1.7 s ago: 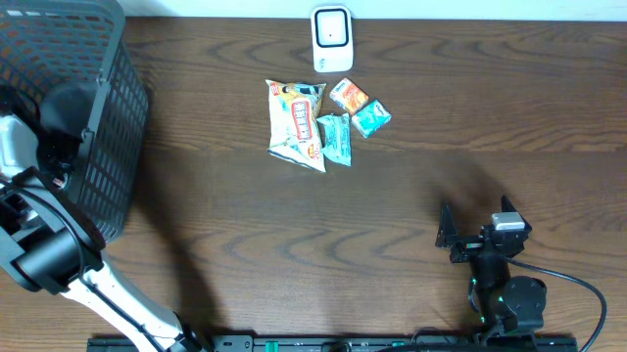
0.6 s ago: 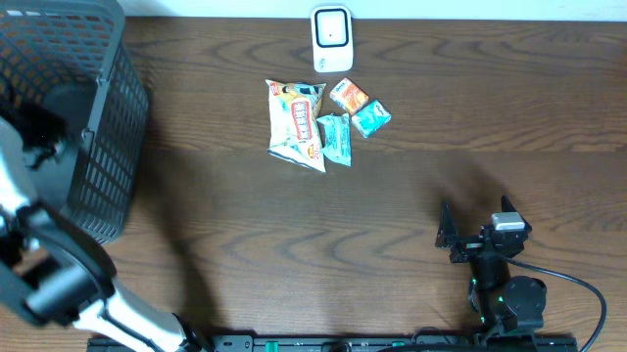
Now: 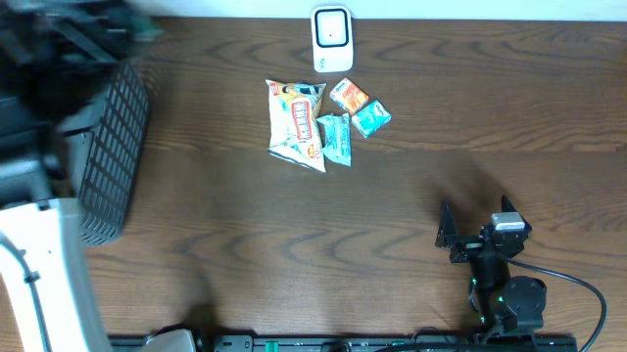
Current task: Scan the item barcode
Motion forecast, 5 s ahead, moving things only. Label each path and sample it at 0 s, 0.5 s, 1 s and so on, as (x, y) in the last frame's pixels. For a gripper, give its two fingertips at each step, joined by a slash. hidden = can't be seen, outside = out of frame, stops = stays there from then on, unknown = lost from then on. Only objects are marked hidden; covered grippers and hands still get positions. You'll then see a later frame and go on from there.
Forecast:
dark square packet with round label: (143, 29) (307, 101) (373, 144) (372, 153) stops
robot's left gripper: (136, 31)/(153, 9) (352, 110)/(380, 106) (352, 133)/(394, 130) (309, 126)/(355, 119) (181, 135)/(226, 113) (175, 134)/(222, 117) stops
robot's right gripper: (445, 202)/(499, 198) (445, 202)/(499, 198) (445, 202)/(499, 198) (445, 202)/(499, 198) (445, 202)/(499, 198) (445, 202)/(499, 198) (445, 202)/(499, 198) (445, 202)/(499, 198) (424, 217)/(453, 193) (459, 198)/(499, 165) (394, 119)/(436, 99)

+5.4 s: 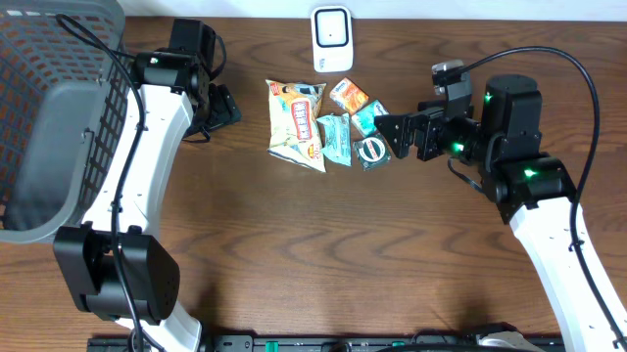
robot's right gripper: (377, 119)/(416, 107) (340, 141)/(376, 127) (327, 149)/(363, 137) (340, 123)/(370, 124) (348, 106)/(389, 110) (332, 128)/(371, 130) (305, 148)/(342, 145) (301, 161)/(328, 157) (302, 159)/(330, 155) (317, 113)/(332, 112) (320, 132)/(339, 132)

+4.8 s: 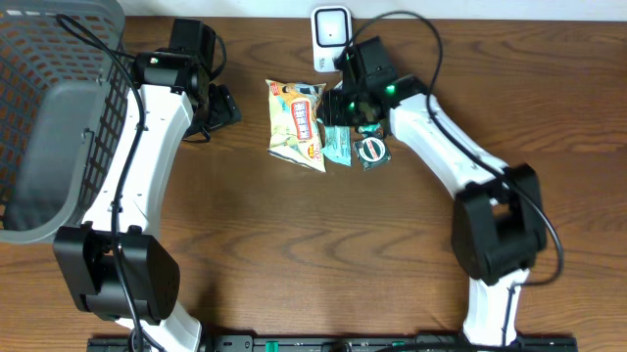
dark square packet with round label: (372, 153) (373, 154) (411, 160) (410, 160) (409, 160) (411, 160) (414, 159) (414, 158) hidden hidden hidden
light teal wrapped packet: (335, 139) (336, 139) (380, 143) (382, 146) (384, 150) (360, 144) (336, 166) (346, 169) (352, 169) hidden hidden
small teal tissue pack: (371, 118) hidden hidden hidden (412, 115) hidden (412, 115) stops
robot's right gripper: (320, 114)/(338, 114) (333, 139)/(356, 138) (381, 143)/(408, 142) (354, 143)/(388, 137) (370, 153)/(396, 148) (362, 147)/(363, 147) (333, 171)/(334, 171) (370, 169)/(386, 175) (341, 175)/(369, 169) (341, 160)/(375, 154) (347, 169)/(347, 169)

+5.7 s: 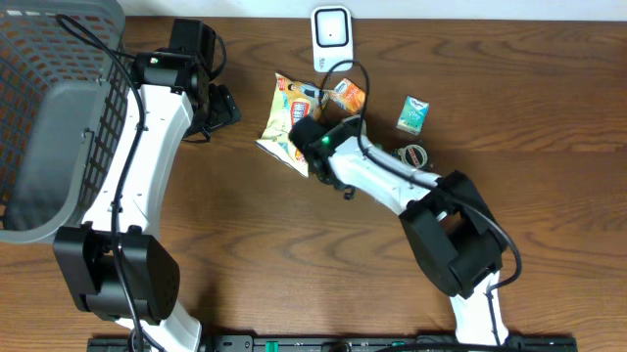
light teal wrapped packet: hidden (361, 175) (364, 181) (364, 183) (364, 184) (363, 187) (363, 190) (362, 193) (361, 193) (360, 193) (360, 185)
robot's right gripper: (369, 168)/(377, 166) (329, 178)/(365, 165) (364, 163)/(366, 163) (366, 184)/(366, 184) (361, 197)/(366, 196) (355, 170)/(361, 169) (361, 187)/(361, 187) (360, 192)/(361, 191) (395, 209)/(404, 206) (367, 190)/(386, 186) (335, 226)/(367, 213)

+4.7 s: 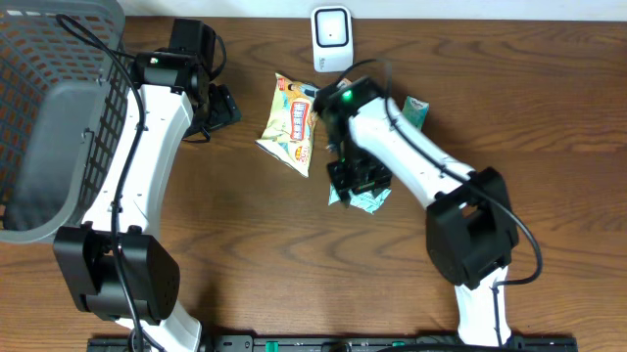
light teal wrapped packet: (360, 193) (360, 180) (360, 167) (360, 154) (359, 153) (361, 151) (360, 152) (360, 156) (352, 170) (350, 173) (348, 174)
robot's right gripper: (348, 205)/(372, 198) (335, 223)/(373, 211) (343, 224)/(382, 213) (358, 150)/(398, 150) (356, 177)/(356, 177) (374, 124)/(378, 124) (350, 156)/(365, 155) (354, 162)/(367, 161) (342, 192)/(360, 189) (358, 152)/(386, 154) (342, 169)/(363, 174)

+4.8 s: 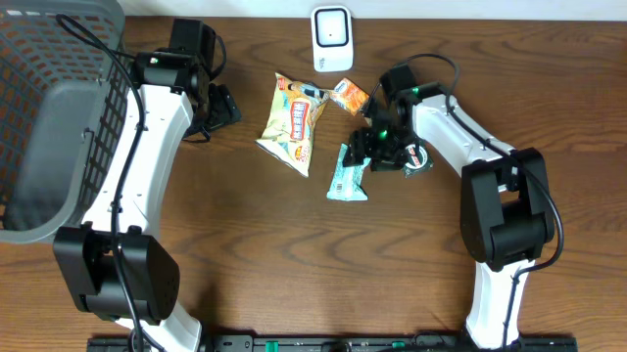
light teal wrapped packet: (350, 173) (344, 172) (332, 163) (330, 163) (334, 155) (338, 144) (330, 117) (331, 110) (330, 102) stops
robot's right gripper: (345, 164)/(370, 168) (346, 171)/(353, 173) (335, 156)/(335, 156) (346, 153)/(368, 156) (323, 163)/(337, 166) (332, 144)/(332, 144) (327, 115)/(327, 115) (327, 112)/(327, 112) (325, 105)/(325, 105) stops

